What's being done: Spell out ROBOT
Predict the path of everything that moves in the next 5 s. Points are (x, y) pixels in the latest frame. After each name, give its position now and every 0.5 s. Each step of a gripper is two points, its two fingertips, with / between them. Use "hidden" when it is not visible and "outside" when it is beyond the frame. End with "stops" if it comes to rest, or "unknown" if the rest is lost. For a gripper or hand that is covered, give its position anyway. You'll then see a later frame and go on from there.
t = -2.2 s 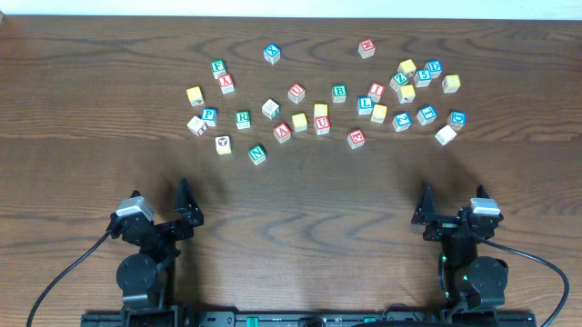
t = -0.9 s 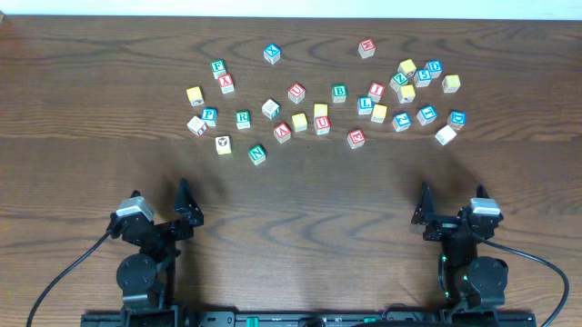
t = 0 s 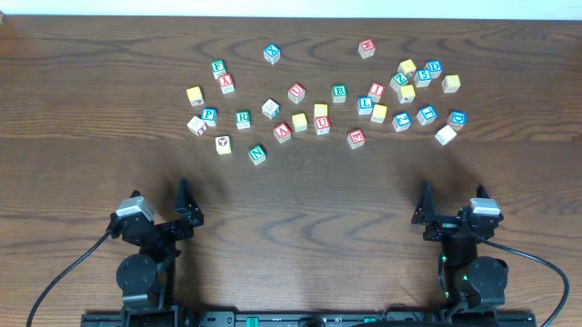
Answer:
left gripper: (135, 191)/(184, 179) (132, 189)/(182, 178) (129, 187)/(180, 176) (126, 174)/(180, 165) (127, 146)/(183, 138) (132, 124)/(189, 117) (141, 114)/(196, 110) (165, 105)/(215, 102) (189, 96)/(233, 95) (199, 94)/(241, 94) (219, 92)/(259, 95)

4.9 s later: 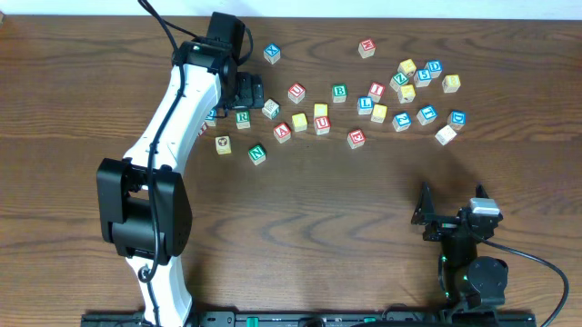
left gripper: (218, 91)/(258, 94) (223, 98)/(260, 101) (225, 107)/(262, 109) (227, 112)/(263, 115) (228, 112)/(260, 115) (228, 113)/(258, 115) (228, 114)/(258, 116) (230, 118)/(256, 120) (235, 118)/(252, 119) (232, 110)/(248, 111) (217, 111)/(234, 112)

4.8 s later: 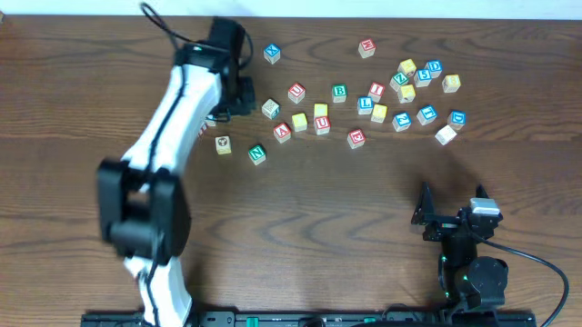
left gripper: (227, 98)/(244, 99) (201, 130)/(220, 132) (239, 163)/(256, 164) (253, 187)/(269, 187) (252, 193)/(269, 194) (251, 193)/(271, 194) (251, 193)/(273, 194) (252, 183)/(276, 184) (255, 168)/(280, 169) (243, 147)/(269, 148) (229, 134)/(256, 135)

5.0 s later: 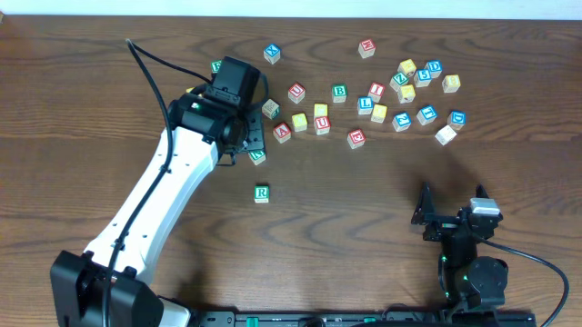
red U block: (322, 125) (322, 125) (322, 125) (322, 125) (322, 125) (322, 125) (322, 125) (346, 128) stops
left gripper: (229, 134)/(256, 135) (229, 134)/(256, 134) (244, 133)/(270, 132) (274, 118)/(300, 116) (289, 116)/(314, 112) (290, 118)/(315, 114) (290, 116)/(315, 112) (290, 123)/(313, 117) (288, 114)/(308, 110) (286, 105)/(304, 104) (283, 122)/(300, 121)

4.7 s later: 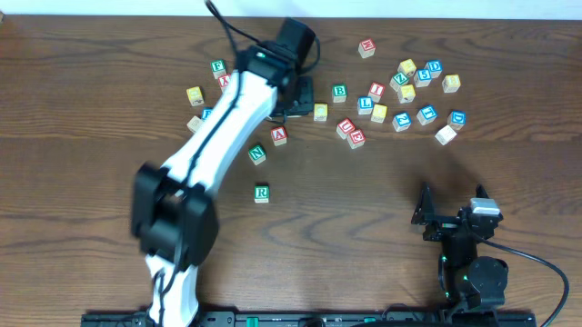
left gripper: (286, 102)/(302, 101) (282, 135)/(298, 134) (279, 168)/(295, 167) (277, 190)/(294, 189) (279, 193)/(295, 193) (279, 193)/(295, 193) (277, 193)/(293, 193) stops

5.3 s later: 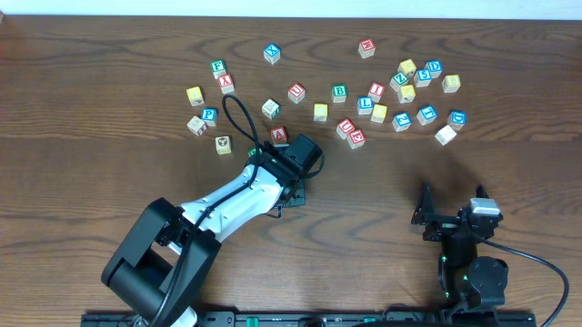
left gripper: (274, 195)/(289, 195) (274, 195)/(289, 195) (272, 195)/(293, 194) (272, 194)/(294, 193) (272, 193)/(294, 193) (271, 192)/(293, 191) (251, 190)/(275, 188) (219, 188)/(245, 185) (199, 187)/(239, 182) (189, 186)/(236, 181) (159, 176)/(208, 173)

